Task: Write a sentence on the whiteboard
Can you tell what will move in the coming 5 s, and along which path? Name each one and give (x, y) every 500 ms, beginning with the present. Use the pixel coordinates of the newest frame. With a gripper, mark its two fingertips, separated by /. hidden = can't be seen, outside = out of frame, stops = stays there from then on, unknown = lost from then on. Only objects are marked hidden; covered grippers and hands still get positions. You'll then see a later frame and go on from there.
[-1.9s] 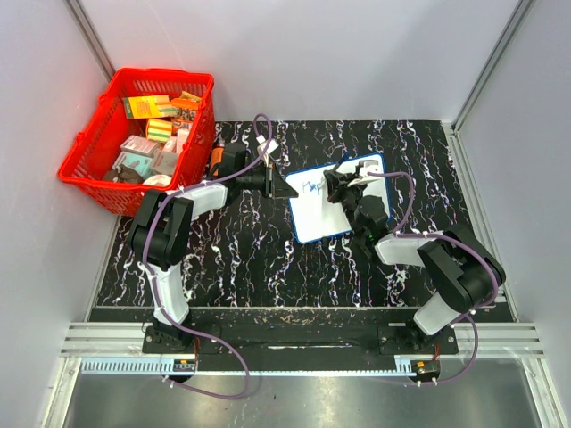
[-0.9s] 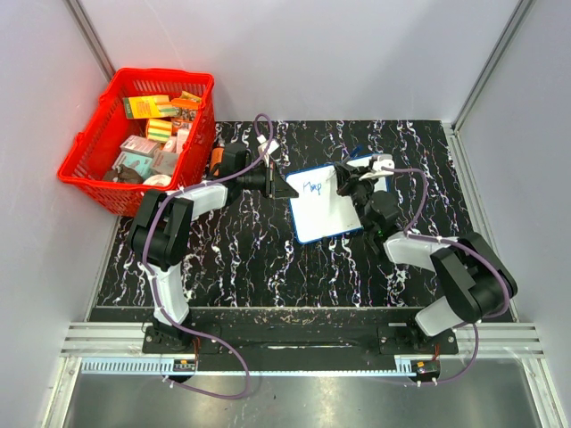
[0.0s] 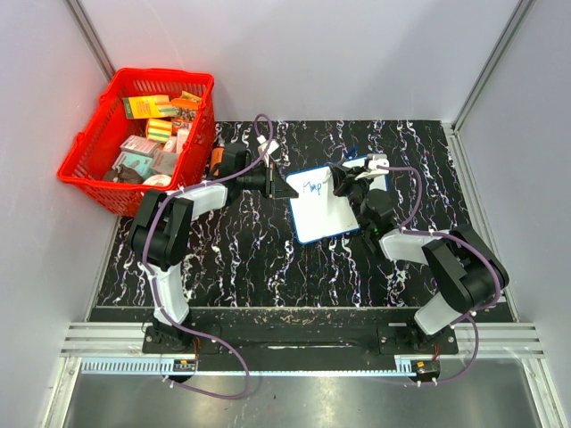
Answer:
blue-capped marker: (339, 165) (340, 171) (343, 174) (340, 164) (340, 165) (342, 164) (343, 168) (342, 171) (351, 169) (360, 167) (354, 165)
robot's right gripper: (335, 164)/(335, 164) (336, 171)/(336, 171) (337, 174)/(337, 174) (336, 163)/(336, 163) (336, 165)/(336, 165) (339, 163)/(339, 163) (339, 167)/(339, 167) (338, 171)/(338, 171) (346, 167)/(346, 167) (356, 165)/(356, 165) (350, 165)/(350, 165)

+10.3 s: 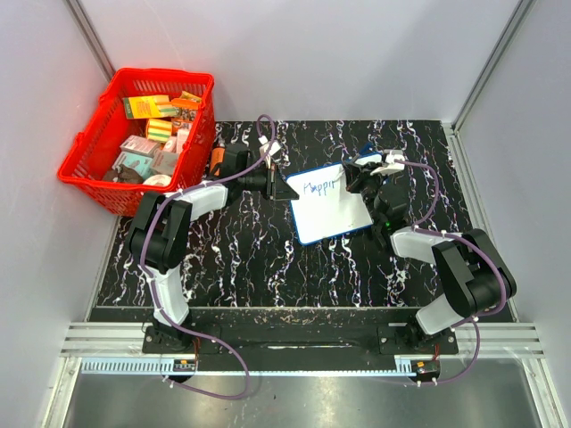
blue-capped marker: (351, 163) (354, 165) (356, 165) (355, 166) (357, 165) (359, 162) (358, 163) (359, 165) (362, 165) stops
robot's right gripper: (348, 162)/(348, 162) (350, 167)/(350, 167) (353, 162)/(353, 162) (351, 166)/(351, 166) (354, 165)/(354, 165) (357, 160)/(357, 160) (354, 163)/(354, 163) (355, 166)/(355, 166) (359, 164)/(359, 164) stops

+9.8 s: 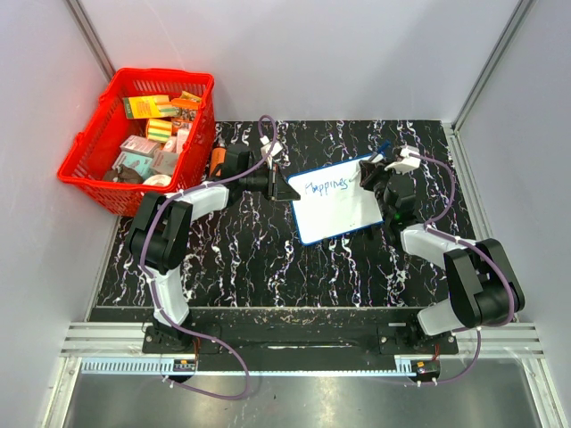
blue-capped marker: (369, 160) (369, 163) (369, 167) (359, 173) (342, 179) (332, 182) (331, 179) (329, 180) (327, 180) stops
robot's right gripper: (365, 162)/(365, 162) (366, 164)/(366, 164) (364, 167)/(364, 167) (363, 168)/(363, 168) (330, 181)/(330, 181) (330, 178)/(330, 178) (328, 178)/(328, 178) (327, 180)/(327, 180) (323, 179)/(323, 179) (321, 180)/(321, 180) (319, 182)/(319, 182)

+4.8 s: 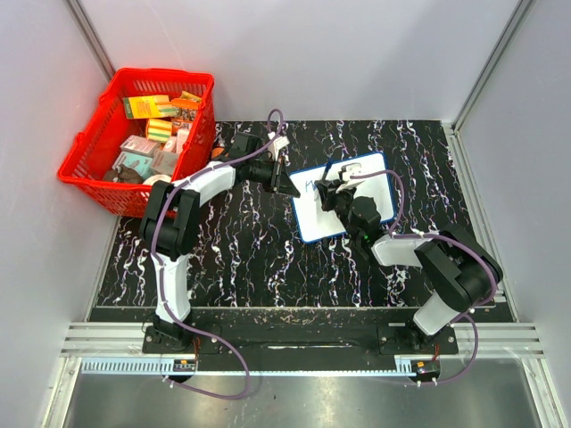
robot's right gripper: (319, 181)/(319, 181) (319, 187)/(319, 187) (320, 193)/(320, 193) (317, 185)/(317, 185) (318, 187)/(318, 187) (322, 184)/(322, 184) (325, 182)/(325, 182) (326, 183)/(326, 183) (326, 187)/(326, 187) (329, 182)/(329, 182) (327, 180)/(327, 180)

